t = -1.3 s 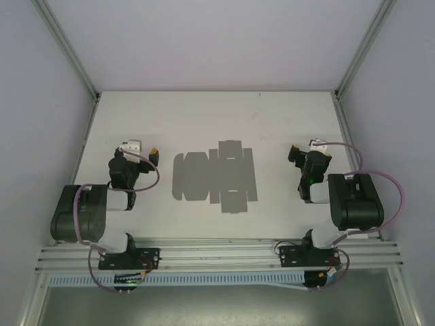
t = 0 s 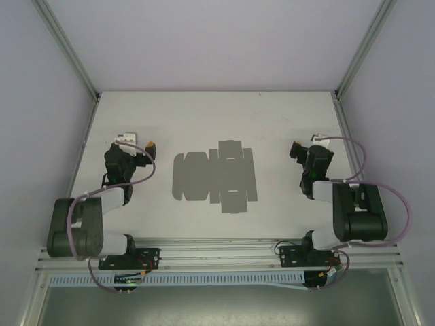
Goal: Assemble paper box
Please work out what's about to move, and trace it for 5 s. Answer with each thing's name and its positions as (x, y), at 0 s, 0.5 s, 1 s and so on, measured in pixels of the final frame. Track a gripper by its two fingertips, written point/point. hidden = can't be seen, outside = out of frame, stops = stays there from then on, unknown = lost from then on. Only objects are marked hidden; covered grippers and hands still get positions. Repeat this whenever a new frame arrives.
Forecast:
grey cardboard box blank: (216, 177) (216, 177) (216, 177) (216, 177) (218, 174) (218, 169) (218, 161) (219, 152) (219, 142) (219, 137) (218, 133)
robot's left gripper: (126, 140)/(149, 141) (128, 137)/(149, 131) (164, 166)/(182, 159) (171, 171)/(187, 165) (175, 171)/(188, 167) (184, 162)/(193, 159) (190, 155)/(194, 154) (192, 152)/(192, 152) (192, 138)/(192, 138) (187, 131)/(188, 131) (186, 130)/(186, 130)
robot's right gripper: (300, 142)/(323, 147) (278, 126)/(303, 130) (246, 150)/(264, 151) (244, 161)/(250, 162) (246, 160)/(249, 160) (249, 157)/(251, 158) (245, 158)/(248, 159) (252, 151)/(262, 155) (261, 139)/(273, 142) (259, 140)/(264, 142) (255, 135)/(255, 135)

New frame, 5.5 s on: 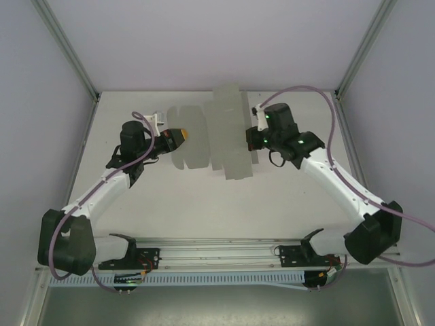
grey cardboard box blank: (216, 135) (213, 146) (221, 160) (225, 167) (223, 167) (221, 166) (219, 164) (219, 162) stops
robot's left gripper: (186, 132)/(187, 132) (190, 152)/(194, 150) (176, 168)/(193, 159) (186, 128)/(202, 120) (199, 130)/(212, 122) (203, 136)/(215, 128) (209, 133)/(217, 124) (213, 132)/(220, 125) (186, 141)/(200, 138) (189, 145)/(196, 145) (197, 146)/(200, 147)
robot's right gripper: (247, 131)/(247, 131) (228, 133)/(229, 133) (237, 136)/(237, 136) (233, 137)/(233, 137) (230, 136)/(230, 136) (230, 136)/(230, 136) (230, 134)/(230, 134) (230, 133)/(230, 133) (238, 129)/(238, 129) (239, 134)/(239, 134) (241, 133)/(241, 132)

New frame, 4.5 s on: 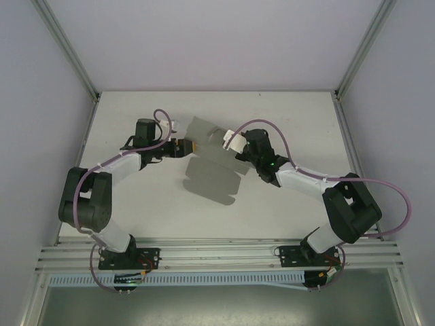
grey cardboard box blank: (217, 160) (218, 159) (219, 158) (220, 158) (218, 158) (217, 161) (218, 163) (219, 163) (220, 167) (221, 174) (222, 173)
robot's left gripper: (189, 145)/(195, 145) (197, 146)/(200, 147) (203, 148)/(204, 149) (212, 152)/(215, 154) (215, 153)/(221, 156) (196, 143)/(213, 151) (199, 149)/(211, 154) (205, 149)/(211, 152) (204, 151)/(209, 152) (197, 162)/(204, 161) (195, 169)/(205, 167)
robot's right gripper: (239, 134)/(239, 134) (241, 132)/(241, 132) (244, 133)/(244, 133) (243, 134)/(243, 134) (242, 134)/(242, 134) (240, 136)/(241, 135) (240, 135)/(240, 135) (238, 136)/(238, 136) (229, 147)/(229, 147) (227, 148)/(227, 148) (229, 144)/(229, 144)

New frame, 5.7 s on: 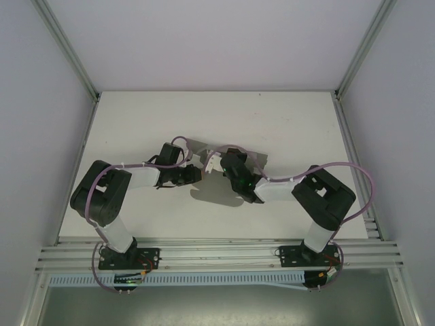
grey cardboard box blank: (224, 173) (225, 174) (225, 175) (225, 175) (225, 175) (225, 175) (226, 176) (226, 180) (226, 182) stops
robot's left gripper: (200, 177)/(203, 176) (197, 176)/(202, 174) (178, 126)/(196, 132) (193, 131)/(200, 142) (188, 132)/(195, 143) (192, 140)/(197, 150) (193, 146)/(194, 147) (198, 150)/(198, 150) (207, 161)/(207, 161) (194, 158)/(208, 164) (154, 147)/(174, 143)

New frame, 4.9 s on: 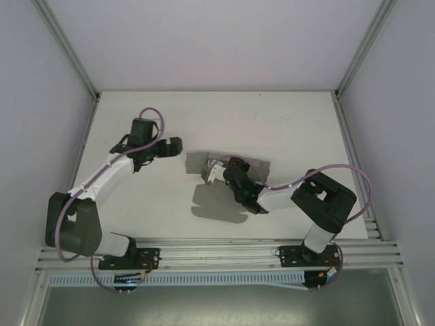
grey cardboard box blank: (226, 185) (227, 187) (228, 188) (230, 187) (232, 184) (234, 182) (233, 177) (232, 170) stops
robot's left gripper: (157, 146)/(179, 143) (184, 157)/(193, 158) (203, 170)/(208, 173) (201, 163)/(208, 168) (205, 150)/(205, 150) (202, 153)/(202, 153) (203, 153)/(203, 153) (205, 131)/(205, 132) (205, 144)/(205, 144) (208, 145)/(208, 145) (209, 145)/(209, 145)
robot's right gripper: (232, 157)/(232, 157) (234, 157)/(234, 157) (233, 158)/(233, 157) (235, 153)/(235, 153) (237, 152)/(237, 151) (247, 153)/(248, 150) (245, 147)/(245, 147) (249, 136)/(249, 136) (248, 146)/(249, 144) (243, 144)/(244, 141) (246, 139)/(246, 139)

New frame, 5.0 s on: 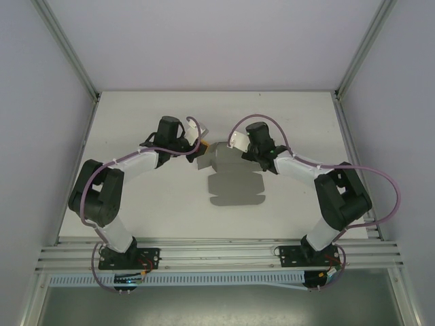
grey cardboard box blank: (235, 173) (240, 156) (237, 164) (237, 165) (239, 167) (238, 168) (238, 167) (238, 163) (239, 160) (238, 165) (236, 167)
robot's left gripper: (209, 145)/(209, 145) (203, 126)/(214, 136) (172, 121)/(193, 124) (185, 138)/(198, 139) (209, 149)/(216, 153) (215, 153)/(222, 159) (221, 148)/(227, 153) (224, 144)/(227, 147) (225, 143)/(228, 144) (224, 146)/(231, 151) (220, 149)/(226, 154)
robot's right gripper: (246, 139)/(246, 139) (253, 130)/(253, 130) (248, 139)/(248, 139) (249, 142)/(249, 142) (250, 143)/(250, 143) (249, 143)/(249, 143) (250, 143)/(250, 143) (250, 142)/(250, 142) (251, 143)/(251, 143) (249, 145)/(249, 145) (245, 148)/(245, 148)

